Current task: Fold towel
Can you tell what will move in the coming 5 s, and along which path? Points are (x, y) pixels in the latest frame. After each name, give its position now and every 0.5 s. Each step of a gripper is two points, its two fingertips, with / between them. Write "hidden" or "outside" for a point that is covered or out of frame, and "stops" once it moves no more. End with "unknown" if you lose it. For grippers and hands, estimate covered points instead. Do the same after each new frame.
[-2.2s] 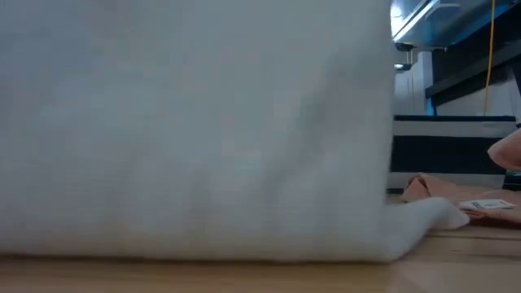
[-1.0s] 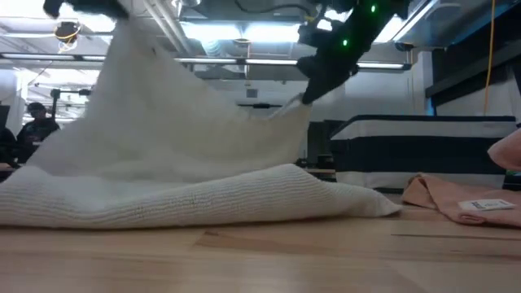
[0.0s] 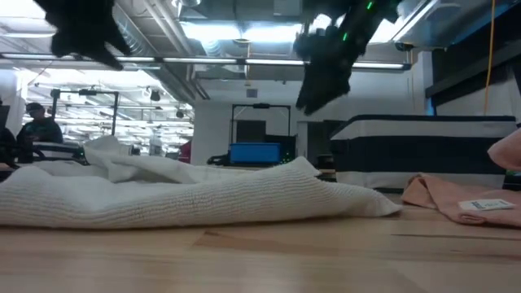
white towel with beige stripes: (183, 194) (183, 194) (187, 196) (206, 203) (216, 208) (221, 215) (228, 221) stops
robot's left gripper: (122, 66)/(129, 54) (8, 139)/outside outside outside outside outside outside (124, 96)/(131, 95) (133, 129)/(142, 129) (127, 152)/(135, 154) (138, 155)/(138, 155)
robot's right gripper: (296, 102)/(305, 109) (340, 122)/(332, 132) (355, 212)/(352, 206) outside/(457, 207) (423, 157)/(385, 172) outside/(513, 231) (412, 51)/(373, 70) (305, 117)/(304, 116) (290, 129)/(297, 131) (294, 133)/(299, 133) (349, 161)/(335, 145)

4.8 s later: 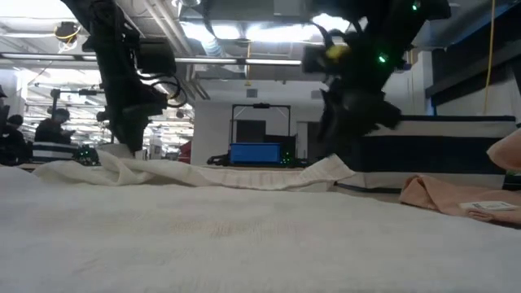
white towel with beige stripes: (228, 221) (228, 221) (228, 221) (225, 209) (222, 193) (224, 187) (230, 176) (238, 164) (247, 156) (257, 154) (260, 196)
robot's left gripper: (136, 155)/(139, 155) (143, 153)/(143, 153) (144, 153)/(144, 153) (158, 91)/(158, 91) (160, 36)/(160, 36) outside outside outside outside outside outside
robot's right gripper: (322, 148)/(317, 136) (350, 177)/(336, 162) (336, 174)/(330, 165) (332, 119)/(332, 118) (316, 75)/(316, 75) (330, 56)/(330, 56) (357, 25)/(357, 25) outside outside outside outside

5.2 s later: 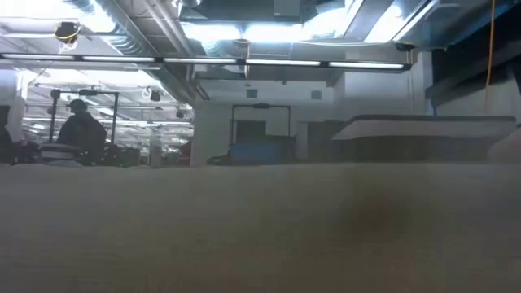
robot's left gripper: outside outside (23, 111)/(12, 95) (20, 194)/(20, 190) (22, 148)/(23, 145) (31, 170)/(32, 172) (26, 177)/(30, 179) (46, 173)/(55, 176) (53, 178)/(59, 180) (60, 177)/(60, 177) (80, 147)/(80, 147)
robot's right gripper: outside outside (438, 93)/(413, 105) (376, 194)/(367, 187) (386, 207)/(376, 200) (318, 179)/(313, 176) (397, 213)/(383, 204) (429, 215)/(408, 202) (400, 205)/(383, 193) (356, 149)/(342, 146) (194, 84)/(202, 92)

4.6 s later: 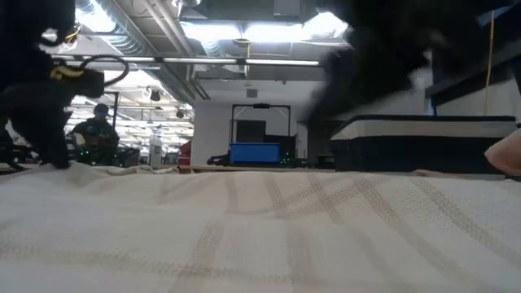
robot's left gripper: (68, 169)/(68, 169) (81, 145)/(81, 144) (90, 136)/(90, 136) (93, 130)/(93, 129) (88, 131)/(91, 130) (106, 134)/(111, 130) (74, 178)/(80, 179) (58, 186)/(66, 189) (58, 185)/(62, 187) (109, 133)/(111, 131) (106, 160)/(105, 156)
robot's right gripper: (310, 118)/(301, 119) (182, 109)/(189, 115) (140, 161)/(149, 167) (157, 188)/(158, 188) (149, 184)/(153, 185) (166, 116)/(171, 122) (152, 175)/(161, 176) (166, 195)/(174, 194) (175, 174)/(182, 171) (187, 96)/(191, 102) (306, 141)/(301, 144)

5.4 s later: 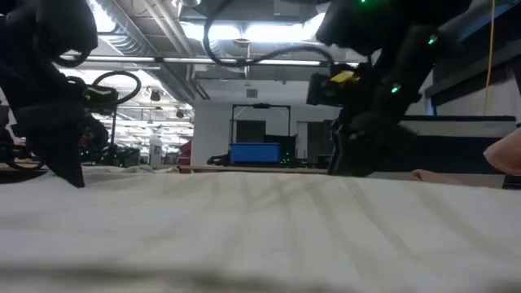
white towel with beige stripes: (252, 225) (236, 210) (236, 210) (234, 210) (232, 209) (232, 209) (232, 209) (232, 209) (230, 209) (225, 208) (223, 208)
pink towel with label: (484, 194) (480, 182) stops
robot's left gripper: (69, 194)/(72, 197) (71, 182)/(74, 185) (98, 141)/(94, 132) (28, 203)/(18, 208) (42, 153)/(30, 147) (156, 27)/(150, 4) (69, 16)/outside outside outside outside outside
robot's right gripper: (326, 189)/(325, 184) (301, 174)/(303, 170) (359, 114)/(351, 118) (442, 199)/(431, 193) (437, 143)/(426, 140) outside outside/(366, 9) (440, 112)/(410, 112) (437, 113)/(409, 112) (502, 122)/(447, 131) (501, 199)/(458, 187)

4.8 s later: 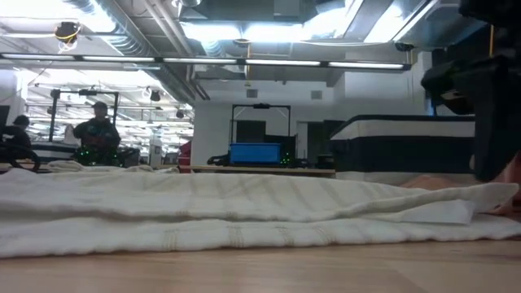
white towel with beige stripes: (223, 208) (223, 208) (240, 199) (249, 213) (256, 225) (256, 228) (252, 227) (249, 226) (242, 219) stops
robot's left gripper: outside outside outside outside outside outside outside (12, 189)/(10, 196) (82, 169)/(84, 179) (77, 128)/(64, 124) outside
robot's right gripper: outside/(472, 169) (476, 195)/(465, 191) (462, 112)/(458, 112) outside outside outside (368, 114)/(352, 116) (326, 182)/(326, 180) (336, 182)/(340, 180) (346, 107)/(339, 123) (362, 68)/(350, 92)

